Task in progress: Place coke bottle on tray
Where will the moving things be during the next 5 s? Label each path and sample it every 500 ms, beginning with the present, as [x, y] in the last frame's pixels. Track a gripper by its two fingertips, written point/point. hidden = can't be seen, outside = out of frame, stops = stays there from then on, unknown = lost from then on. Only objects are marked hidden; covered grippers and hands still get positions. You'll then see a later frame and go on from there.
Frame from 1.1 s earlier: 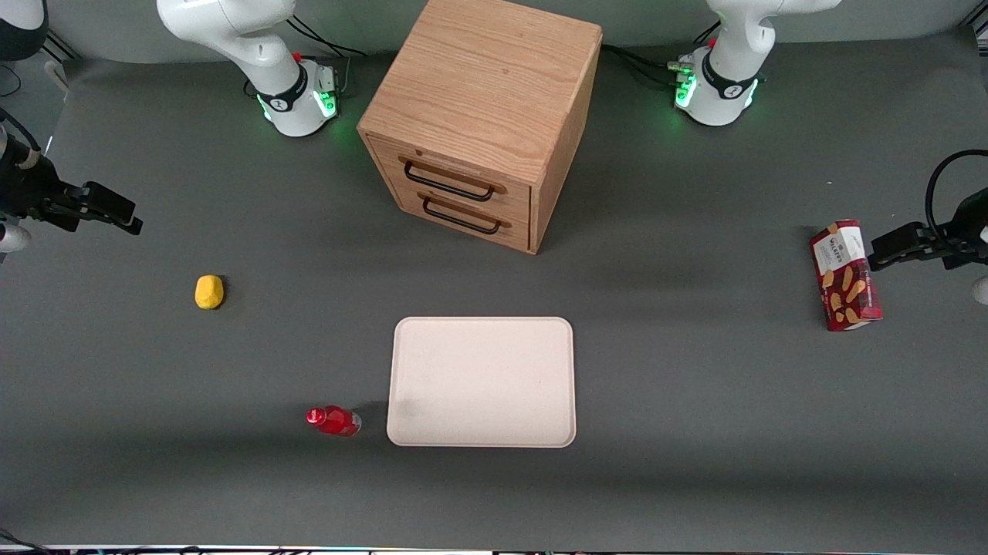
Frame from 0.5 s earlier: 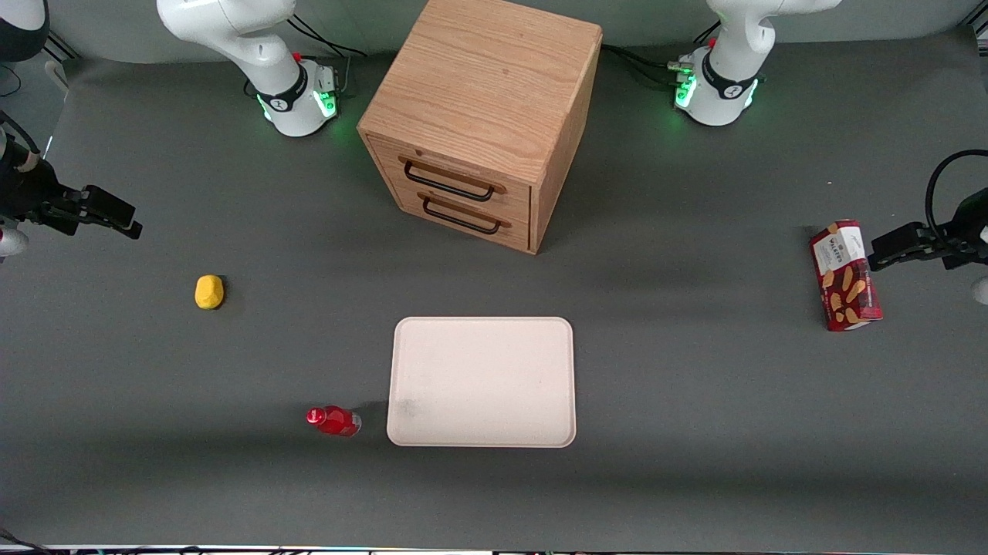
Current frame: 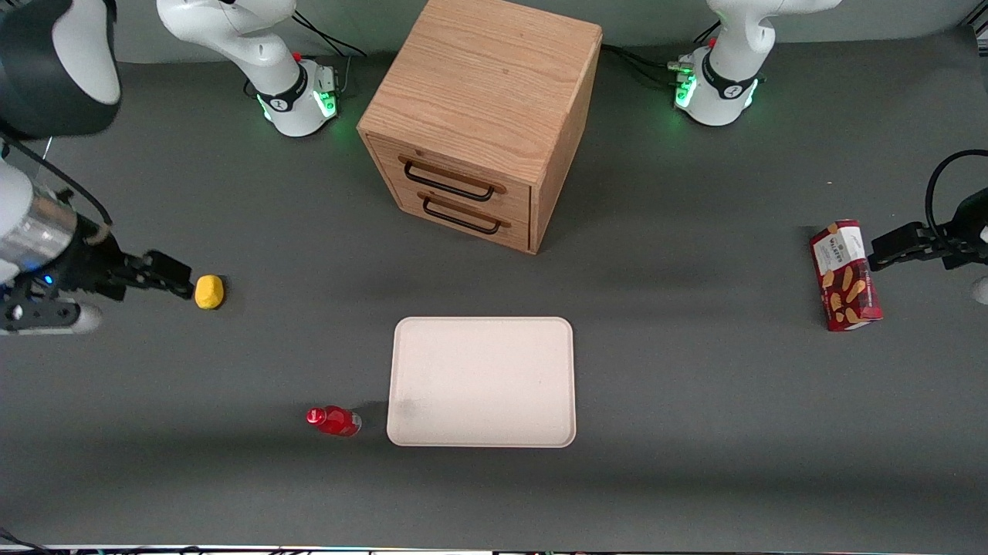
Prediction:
red coke bottle: [335, 421] [335, 421] [335, 421] [335, 421] [335, 421] [335, 421] [335, 421] [333, 421] [325, 415] [335, 394] [358, 385]
gripper: [126, 293]/[188, 292] [187, 365]/[245, 363] [228, 394]/[283, 390] [265, 413]/[316, 410] [289, 424]/[336, 422] [297, 421]/[344, 418] [307, 421]/[335, 419] [313, 420]/[329, 420] [289, 414]/[307, 412] [272, 376]/[292, 373] [343, 379]/[363, 374]

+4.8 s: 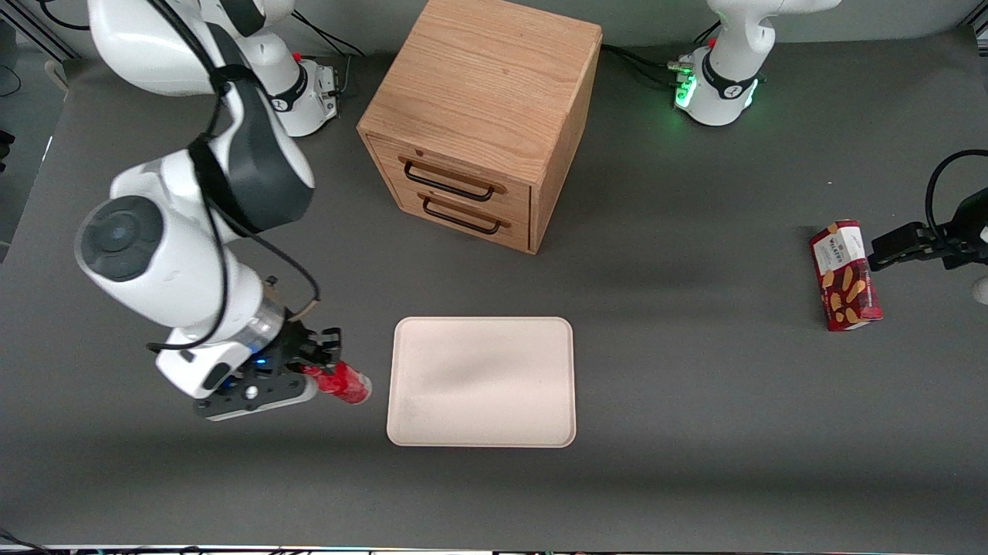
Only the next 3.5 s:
red coke bottle: [341, 381] [389, 392] [401, 402] [406, 410] [407, 414] stops
gripper: [312, 374]/[332, 370] [363, 385]/[382, 380] [380, 398]/[397, 393] [386, 405]/[402, 400] [387, 407]/[404, 402] [383, 416]/[413, 409] [373, 420]/[420, 409] [308, 415]/[360, 409]

